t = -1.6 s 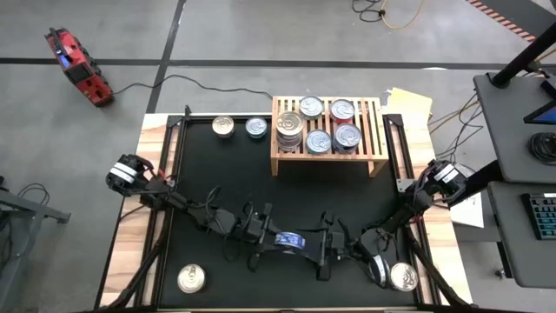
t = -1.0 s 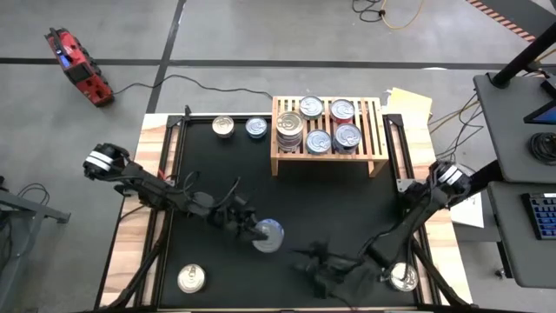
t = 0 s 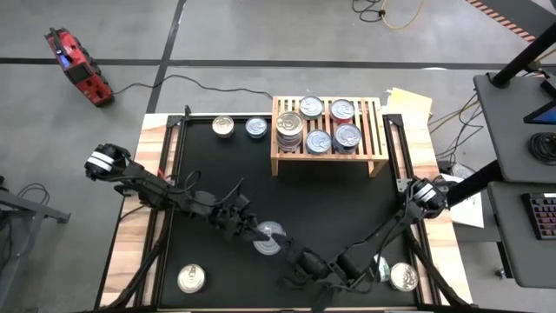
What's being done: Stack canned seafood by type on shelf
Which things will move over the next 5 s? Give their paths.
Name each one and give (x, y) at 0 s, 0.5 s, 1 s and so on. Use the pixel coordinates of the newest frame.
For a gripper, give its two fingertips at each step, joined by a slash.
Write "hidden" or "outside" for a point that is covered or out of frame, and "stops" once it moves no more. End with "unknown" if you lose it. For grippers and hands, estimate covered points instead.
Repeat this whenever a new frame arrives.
dark blue tuna can: (269, 238) (295, 203) (320, 167) (341, 138) (346, 134) stops
left gripper: (269, 237)/(266, 241) (269, 227)/(266, 236) (269, 217)/(266, 232) (267, 209)/(265, 226) stops
right gripper: (272, 235)/(274, 241) (298, 199)/(298, 206) (325, 164)/(323, 172) (346, 136)/(343, 144) (350, 131)/(347, 141) (350, 130)/(347, 139) (351, 131)/(347, 140) (353, 133)/(348, 141) (354, 134)/(349, 142) (354, 133)/(347, 142) (354, 126)/(340, 137)

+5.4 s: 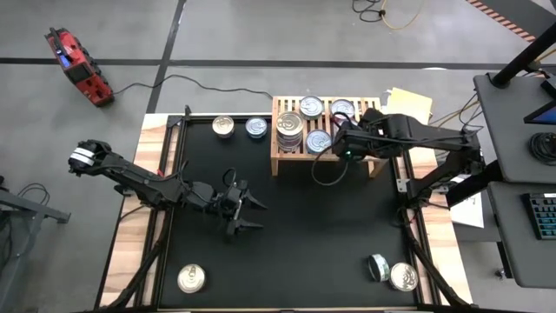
teal seafood can: (256, 128) (256, 128) (256, 128) (256, 128) (256, 128) (255, 130) (251, 140) (247, 151) (247, 171) (248, 193) (249, 216)
left gripper: (268, 208)/(263, 227) (266, 215)/(262, 233) (258, 211)/(254, 230) (240, 178)/(235, 199) (251, 143)/(241, 162) (258, 126)/(250, 143) (255, 136)/(247, 152) (253, 146)/(244, 160) (252, 164)/(244, 180) (252, 185)/(245, 203) (253, 206)/(247, 226)
right gripper: (350, 123)/(336, 135) (338, 164)/(328, 184) (326, 223)/(319, 246) (333, 220)/(329, 239) (342, 181)/(337, 201) (339, 165)/(332, 184) (338, 166)/(331, 184) (337, 167)/(329, 184) (329, 177)/(322, 195) (319, 189)/(312, 207) (308, 202)/(302, 220)

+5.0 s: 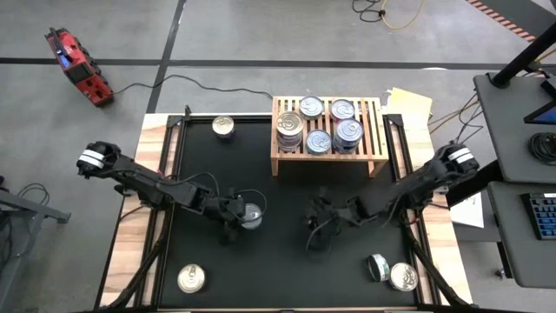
teal seafood can: (249, 216) (249, 216) (250, 217) (256, 219) (265, 223) (265, 223) (266, 223) (266, 223) (266, 223) (257, 228) (263, 231)
left gripper: (253, 206)/(247, 226) (248, 207)/(242, 227) (247, 207)/(242, 227) (256, 210)/(249, 229) (261, 214)/(256, 234) (259, 214)/(255, 235) (262, 214)/(259, 235) (262, 213)/(260, 235) (262, 213)/(260, 235) (258, 217)/(256, 239) (261, 219)/(258, 241)
right gripper: (308, 202)/(302, 220) (311, 217)/(304, 236) (311, 225)/(305, 244) (310, 223)/(303, 241) (305, 219)/(298, 236) (295, 213)/(289, 230) (288, 211)/(284, 228) (288, 210)/(283, 228) (287, 211)/(282, 229) (279, 215)/(273, 232) (274, 219)/(271, 238)

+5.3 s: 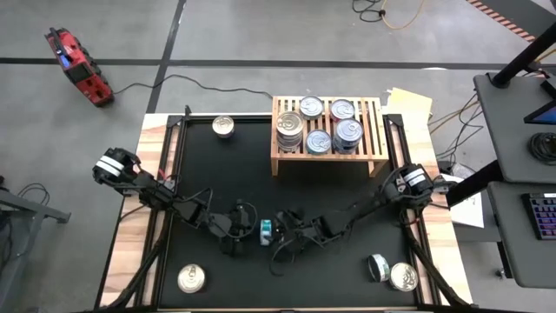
teal seafood can: (266, 232) (268, 228) (267, 218) (267, 208) (267, 197) (268, 201) (269, 205) (273, 206) (279, 209) (288, 213) (292, 215)
left gripper: (262, 221)/(260, 243) (260, 220)/(256, 245) (259, 217)/(255, 241) (257, 214)/(253, 238) (256, 210)/(252, 234) (264, 211)/(260, 233) (270, 212)/(267, 233) (270, 214)/(267, 235) (265, 220)/(261, 235) (257, 224)/(255, 228) (262, 216)/(261, 221)
right gripper: (271, 221)/(269, 242) (271, 218)/(269, 239) (270, 208)/(268, 229) (269, 199)/(267, 218) (268, 189)/(266, 208) (267, 193)/(269, 211) (267, 196)/(272, 214) (270, 197)/(275, 216) (279, 200)/(281, 218) (292, 205)/(291, 221) (297, 209)/(297, 222)

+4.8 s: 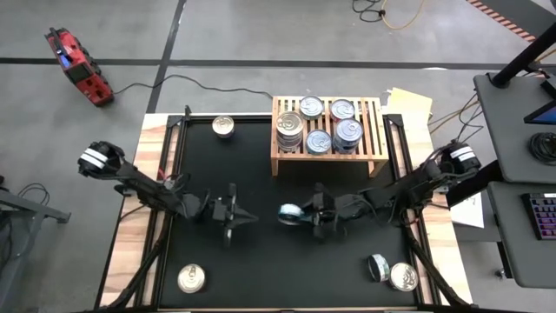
teal seafood can: (291, 215) (294, 215) (296, 216) (299, 217) (299, 215) (294, 206) (283, 189) (285, 192) (285, 191) (291, 181) (313, 168)
left gripper: (258, 218)/(256, 221) (269, 213)/(268, 222) (279, 208)/(279, 224) (290, 203)/(290, 225) (293, 205)/(293, 223) (290, 202)/(290, 213) (280, 187)/(277, 192) (281, 189)/(279, 193) (282, 190)/(279, 194) (280, 184)/(278, 197) (281, 184)/(282, 202)
right gripper: (295, 209)/(295, 222) (299, 209)/(299, 222) (302, 209)/(303, 222) (305, 210)/(308, 223) (305, 208)/(308, 223) (310, 202)/(313, 225) (315, 202)/(320, 224) (299, 196)/(302, 205) (290, 193)/(292, 197) (295, 184)/(297, 188) (318, 168)/(318, 175)

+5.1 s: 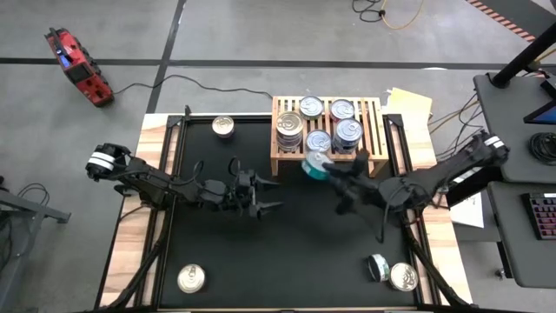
teal seafood can: (318, 165) (343, 172) (360, 174) (363, 170) (378, 153) (380, 151) (385, 139) (382, 149) (377, 154) (375, 152) (374, 150)
left gripper: (281, 184)/(283, 203) (280, 182)/(283, 202) (280, 180)/(283, 201) (280, 179)/(283, 200) (278, 176)/(284, 197) stops
right gripper: (323, 164)/(323, 172) (349, 171)/(347, 179) (366, 173)/(364, 181) (373, 167)/(370, 176) (387, 150)/(383, 160) (389, 149)/(384, 158) (394, 138)/(387, 146) (391, 147)/(386, 156) (383, 152)/(380, 161) (380, 150)/(378, 159) (380, 149)/(377, 157)

